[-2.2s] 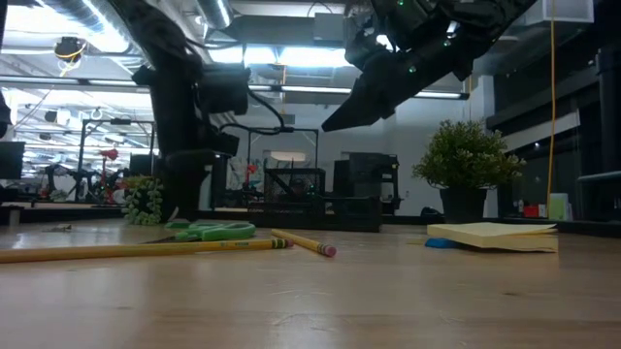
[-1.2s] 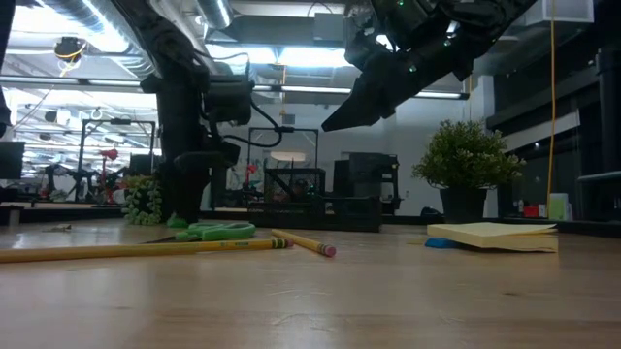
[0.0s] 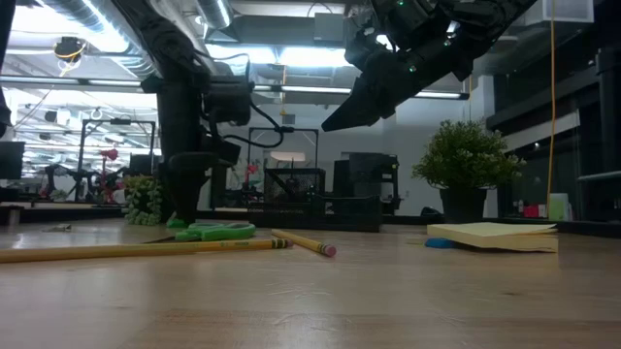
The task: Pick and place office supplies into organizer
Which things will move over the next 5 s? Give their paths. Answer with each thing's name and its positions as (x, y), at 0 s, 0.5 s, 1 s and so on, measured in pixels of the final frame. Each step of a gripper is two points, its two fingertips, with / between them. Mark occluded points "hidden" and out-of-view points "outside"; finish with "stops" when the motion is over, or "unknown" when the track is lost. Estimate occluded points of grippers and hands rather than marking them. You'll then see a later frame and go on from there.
small green eraser: (178, 221) (206, 203) (254, 183) (277, 183) (282, 195) hidden hidden hidden hidden hidden hidden
robot's left gripper: (182, 227)/(184, 227) (214, 201)/(215, 201) (268, 172)/(268, 172) (278, 189)/(277, 191) (278, 198)/(277, 200) (278, 197)/(277, 201) (288, 181)/(287, 184) (275, 126)/(273, 125) (282, 68)/(282, 68) (278, 77)/(278, 77) (280, 86)/(280, 86)
robot's right gripper: (324, 128)/(323, 128) (323, 127)/(323, 128) (323, 126)/(323, 127) (323, 126)/(322, 127) (322, 126)/(322, 127) (323, 126)/(323, 127) (322, 126)/(322, 127) (331, 130)/(330, 131) (371, 115)/(370, 116) (412, 126)/(411, 127) (436, 132)/(436, 133)

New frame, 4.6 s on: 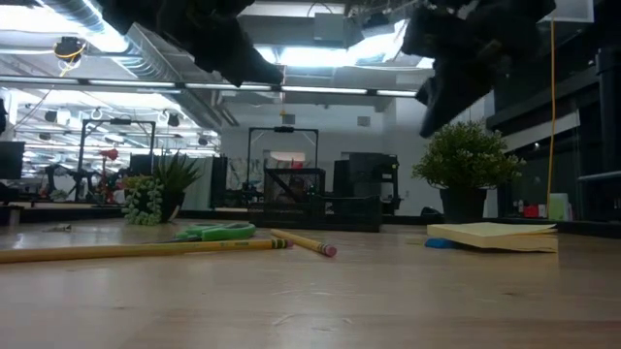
robot's left gripper: (278, 77)/(278, 77) (281, 88)/(281, 88) (282, 103)/(282, 103) (282, 118)/(282, 118) stops
robot's right gripper: (428, 135)/(427, 136) (432, 133)/(432, 134) (437, 172)/(437, 172) (451, 184)/(451, 184) (467, 158)/(467, 158) (544, 192)/(544, 192) (578, 198)/(577, 198) (553, 193)/(552, 194) (501, 195)/(505, 200) (496, 179)/(500, 184) (490, 181)/(496, 195)

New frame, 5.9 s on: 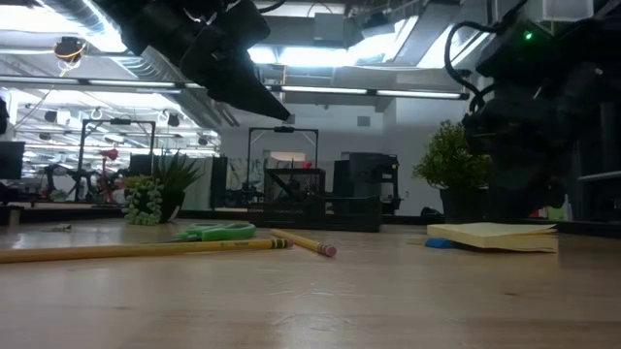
robot's right gripper: (488, 218)/(496, 231) (482, 231)/(491, 245) (480, 227)/(486, 242) (487, 222)/(489, 239) (487, 229)/(487, 230) (470, 221)/(470, 221) (466, 218)/(467, 219) (444, 205)/(445, 216) (452, 192)/(451, 211) (458, 201)/(458, 218) (458, 226)/(456, 243)

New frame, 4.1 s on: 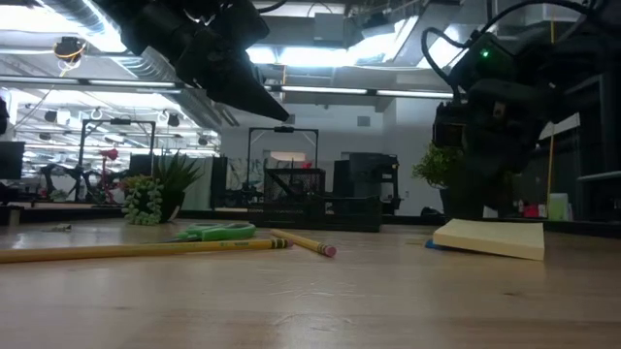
yellow sticky note pad: (490, 238) (490, 239) (490, 239) (495, 239) (498, 240) (500, 243) (501, 242) (549, 241) stops
robot's right gripper: (454, 197)/(453, 214) (459, 200)/(458, 218) (458, 227)/(455, 245) (476, 225)/(470, 246) (480, 224)/(472, 245) (481, 234)/(477, 244) (476, 240)/(476, 241) (440, 231)/(440, 231) (419, 191)/(419, 191) (442, 167)/(442, 167) (512, 178)/(510, 182)

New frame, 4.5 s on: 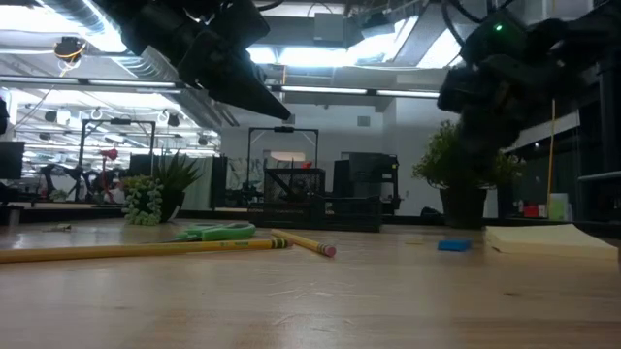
yellow sticky note pad: (549, 241) (549, 242) (549, 242) (549, 242) (547, 244) (547, 243) (532, 234) (491, 213) (435, 168) (399, 145) (376, 179)
robot's left gripper: (285, 113)/(285, 113) (286, 111)/(286, 111) (286, 111)/(286, 111) (288, 108)/(288, 108) (288, 108)/(288, 108) (289, 110)/(289, 110) (289, 110)/(288, 110) (288, 109)/(288, 109) (279, 89)/(279, 89) (275, 93)/(275, 93) (270, 96)/(270, 96)
robot's right gripper: (442, 167)/(442, 167) (512, 178)/(510, 182) (527, 220)/(522, 231) (535, 235)/(527, 248) (545, 251)/(535, 258) (540, 256)/(540, 257) (518, 242)/(518, 242) (487, 191)/(487, 191) (438, 142)/(438, 142) (404, 122)/(404, 122) (358, 120)/(358, 120)

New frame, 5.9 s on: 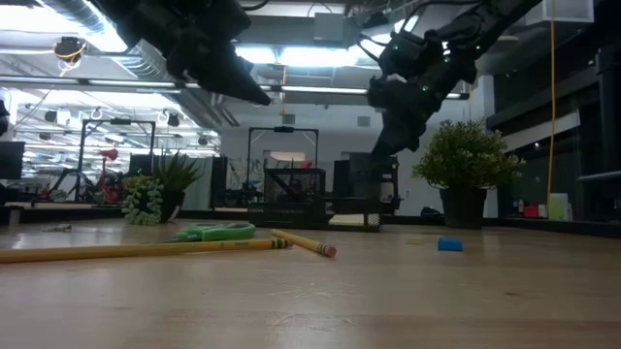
green-handled scissors: (206, 234) (206, 234) (206, 234) (206, 234) (206, 234) (206, 234) (206, 234) (204, 233) (207, 222) (230, 172) (253, 123)
robot's left gripper: (266, 99)/(266, 99) (271, 88)/(271, 88) (253, 114)/(252, 114) (223, 128)/(223, 128) (227, 129)/(224, 128) (216, 183)/(212, 183) (216, 213)/(209, 215) (204, 235)/(195, 237) (198, 234)/(197, 234) (222, 175)/(222, 176) (230, 103)/(231, 104)
robot's right gripper: (371, 160)/(371, 160) (370, 150)/(370, 150) (354, 146)/(354, 146) (350, 121)/(350, 121) (362, 111)/(362, 111) (357, 114)/(357, 115) stops

